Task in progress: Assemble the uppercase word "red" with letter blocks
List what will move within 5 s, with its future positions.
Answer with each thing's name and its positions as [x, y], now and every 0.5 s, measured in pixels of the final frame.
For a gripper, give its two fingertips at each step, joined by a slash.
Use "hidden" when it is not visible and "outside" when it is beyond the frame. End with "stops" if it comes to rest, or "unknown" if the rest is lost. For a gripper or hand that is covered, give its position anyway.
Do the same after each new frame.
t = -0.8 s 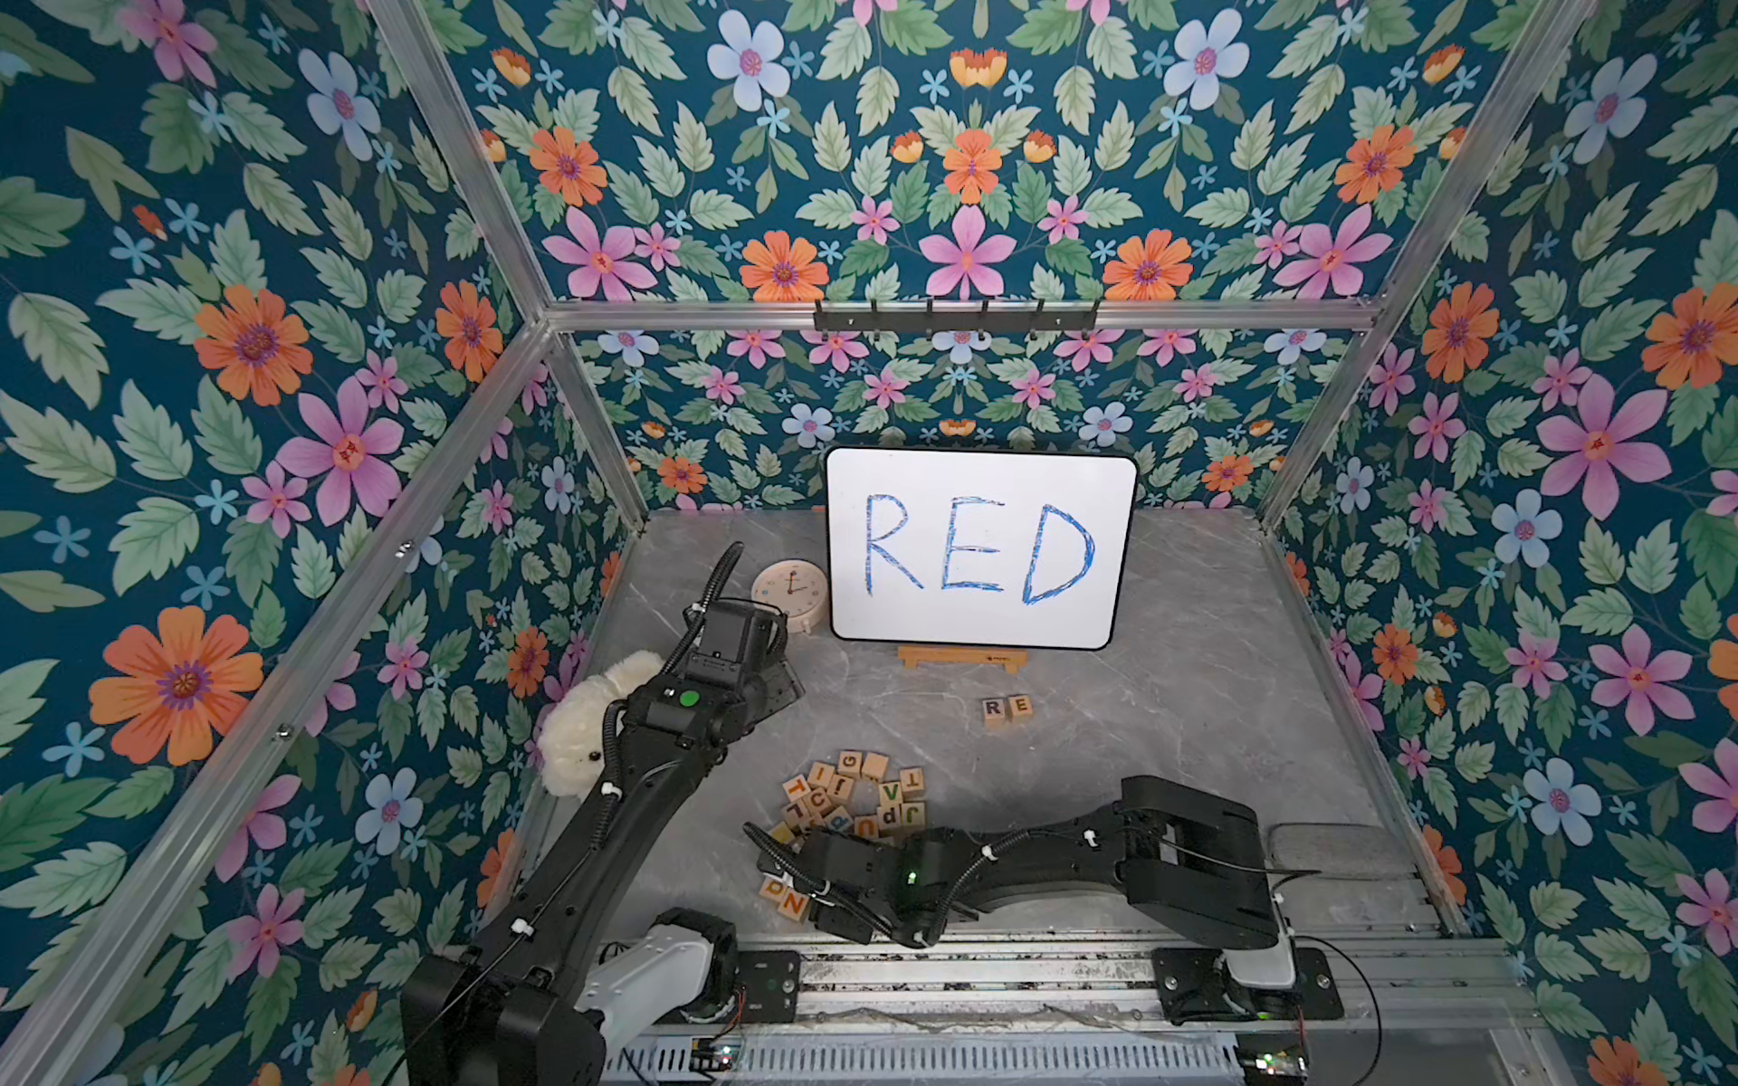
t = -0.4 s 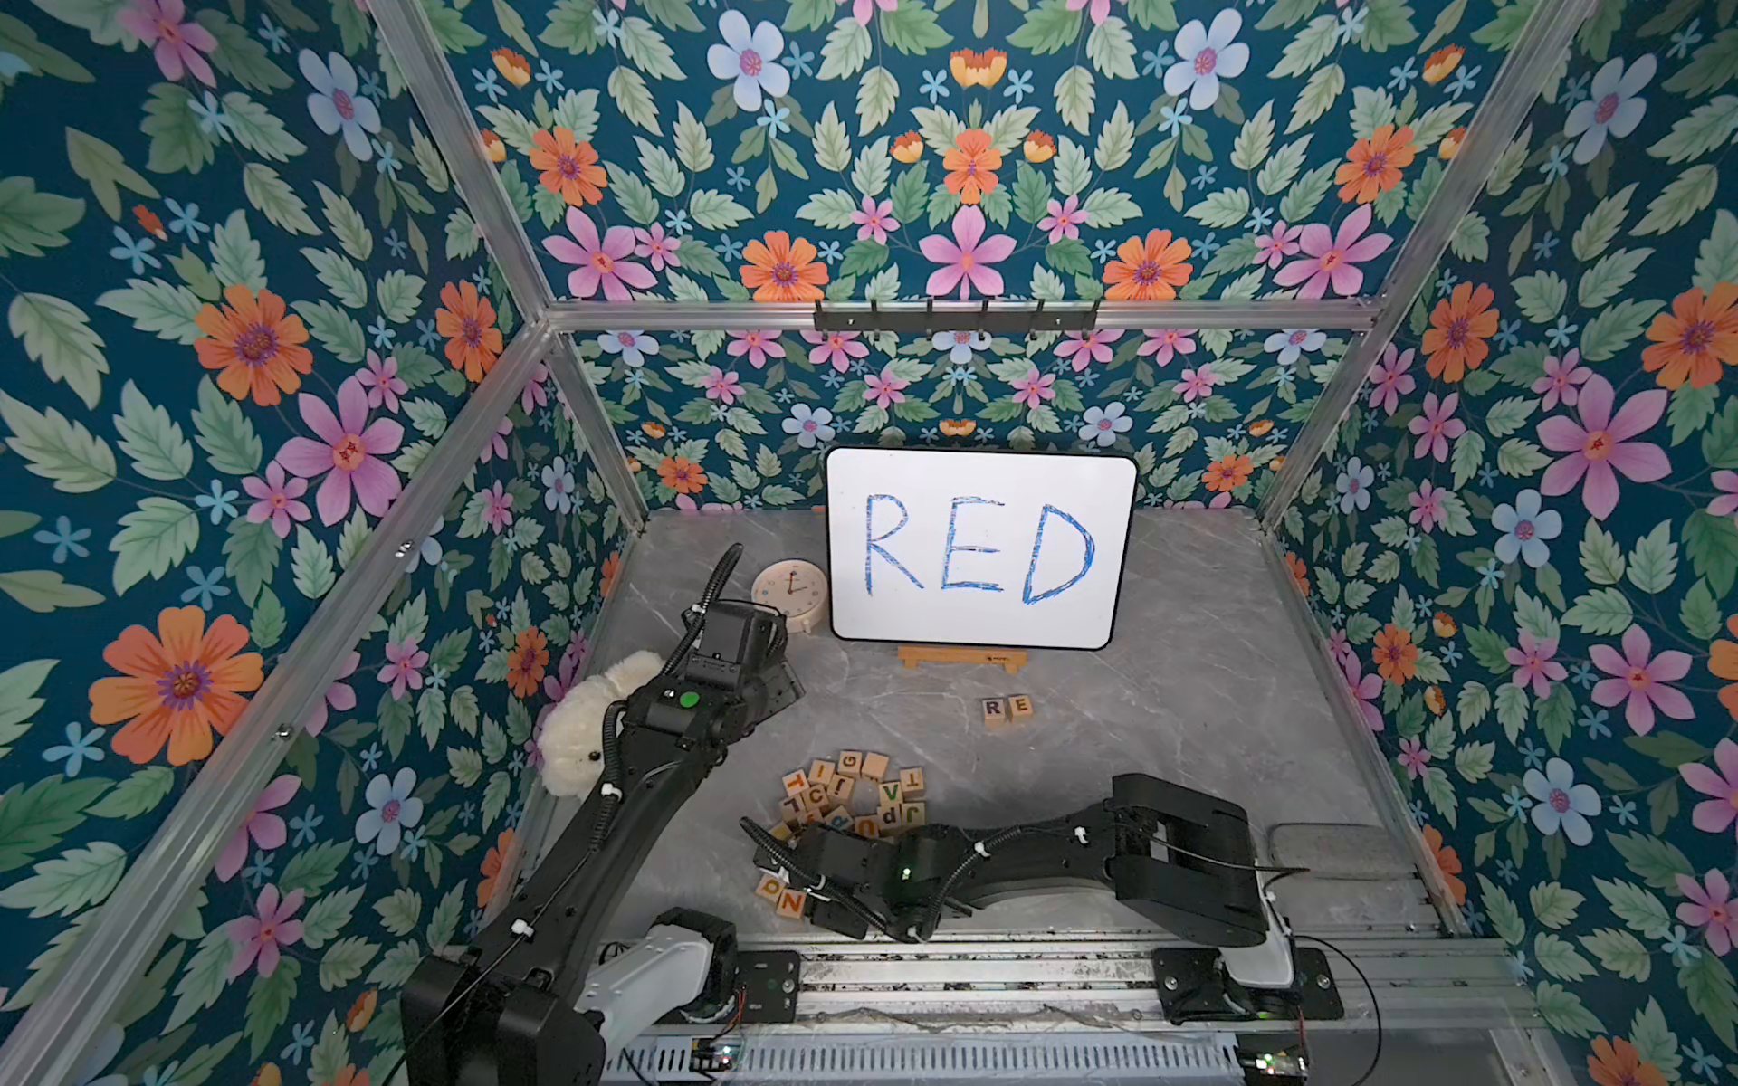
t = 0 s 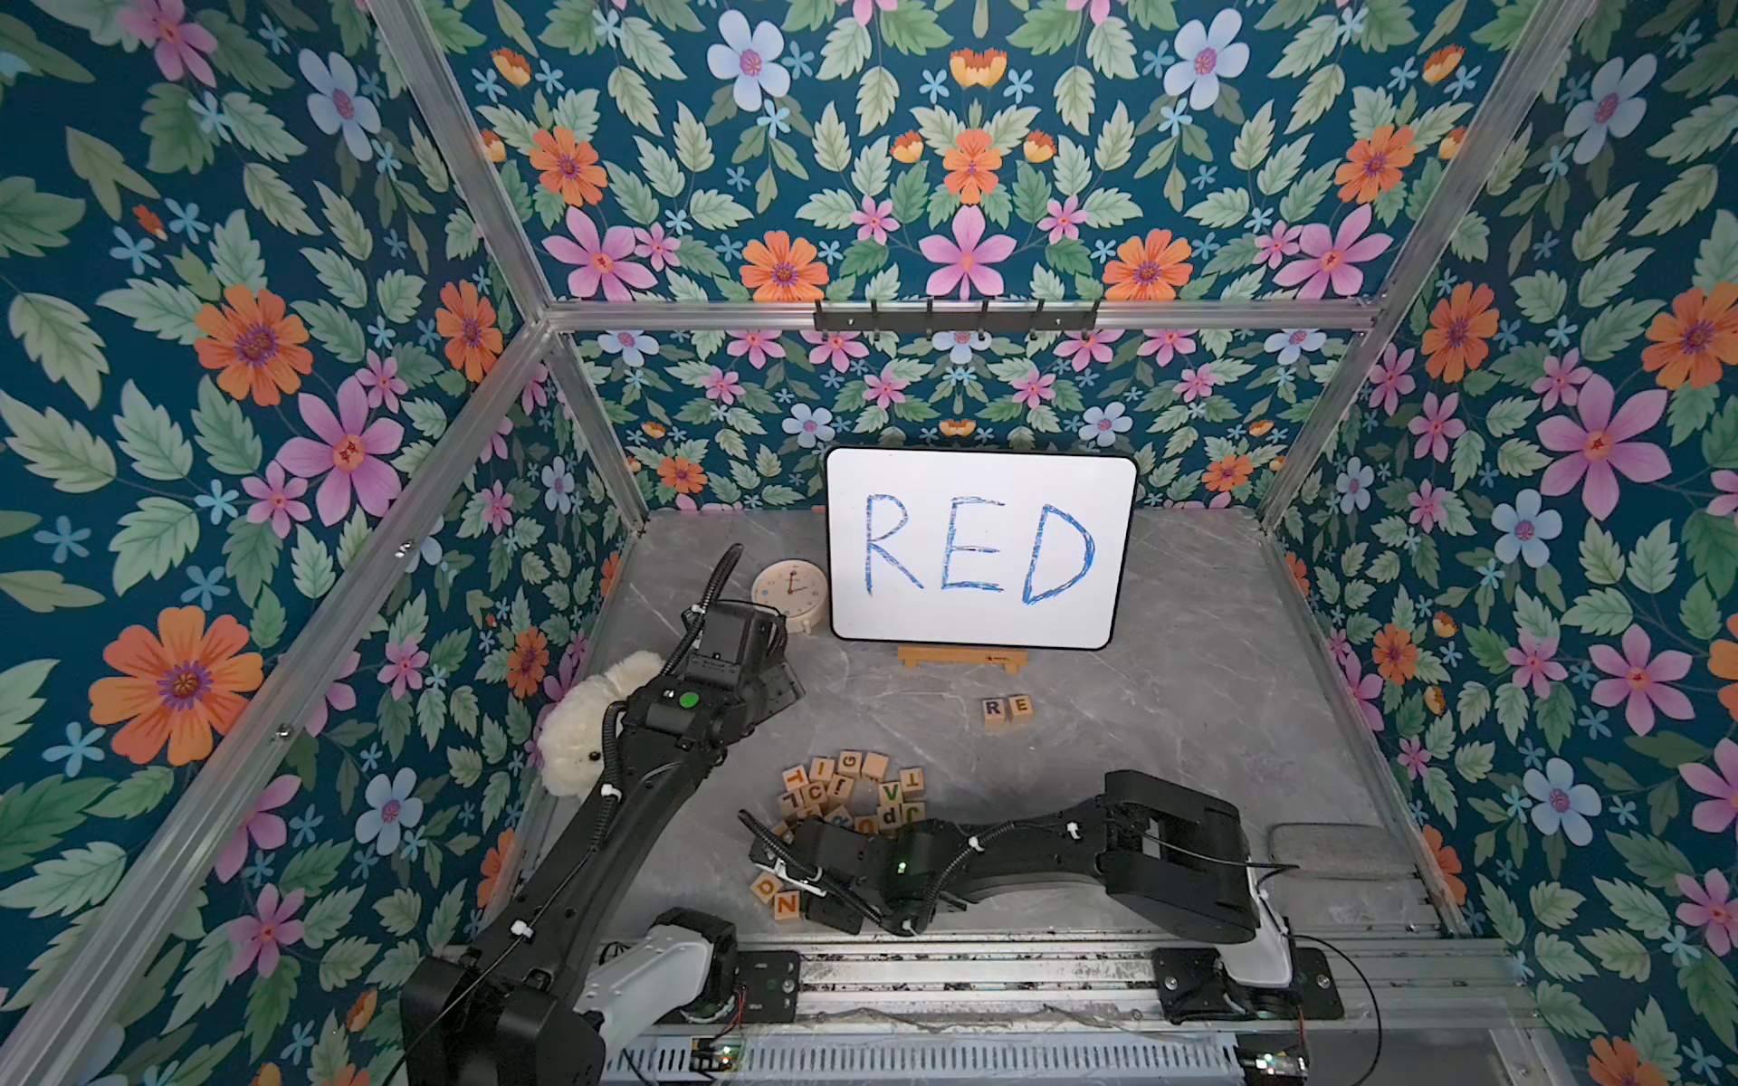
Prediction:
wooden letter D block: [766, 853] [771, 851] [788, 836] [804, 820] hidden [1065, 714] hidden hidden hidden hidden hidden
robot's left gripper: [737, 703]/[784, 676] [737, 704]/[784, 677] [731, 710]/[779, 682] [763, 703]/[809, 680] [841, 694]/[886, 680] [885, 685]/[928, 672] [879, 690]/[922, 678] [869, 693]/[912, 680] [867, 690]/[910, 677] [857, 697]/[901, 683] [856, 700]/[899, 686]
robot's right gripper: [808, 892]/[819, 857] [807, 888]/[814, 863] [810, 861]/[820, 837] [861, 787]/[877, 767] [984, 747]/[1004, 734] [1068, 711]/[1090, 708] [1055, 709]/[1076, 709] [1053, 706]/[1074, 707] [1046, 705]/[1066, 706] stops

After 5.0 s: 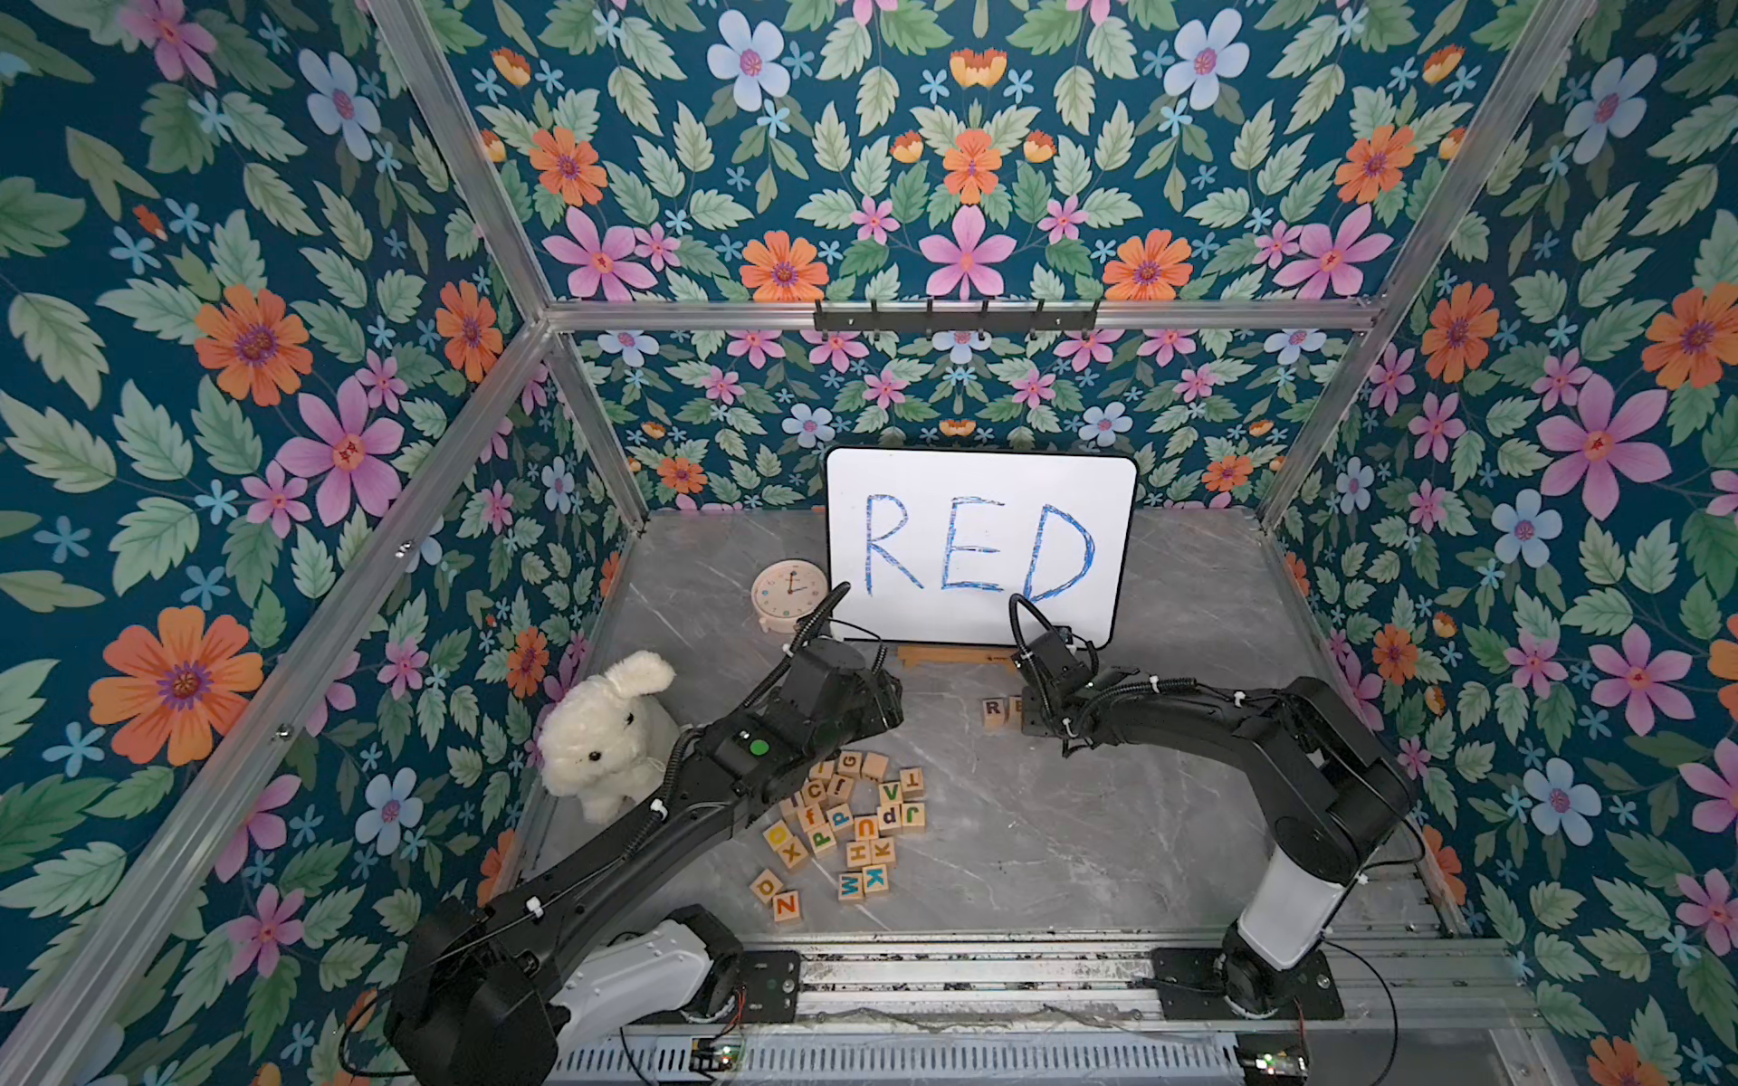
robot's left gripper: [856, 700]/[899, 686] [848, 690]/[893, 676] [818, 654]/[887, 641] [764, 656]/[838, 645] [706, 669]/[779, 645] [662, 692]/[732, 662] [663, 714]/[731, 691] [675, 687]/[743, 672] [678, 670]/[745, 658] stops
robot's right gripper: [1035, 711]/[1062, 712] [1042, 692]/[1070, 694] [1088, 660]/[1119, 661] [1152, 660]/[1190, 659] [1213, 670]/[1273, 685] [1199, 676]/[1263, 692] [1185, 679]/[1254, 694] [1178, 658]/[1246, 672] [1172, 654]/[1240, 667] [1164, 656]/[1230, 665] [1154, 666]/[1218, 672]

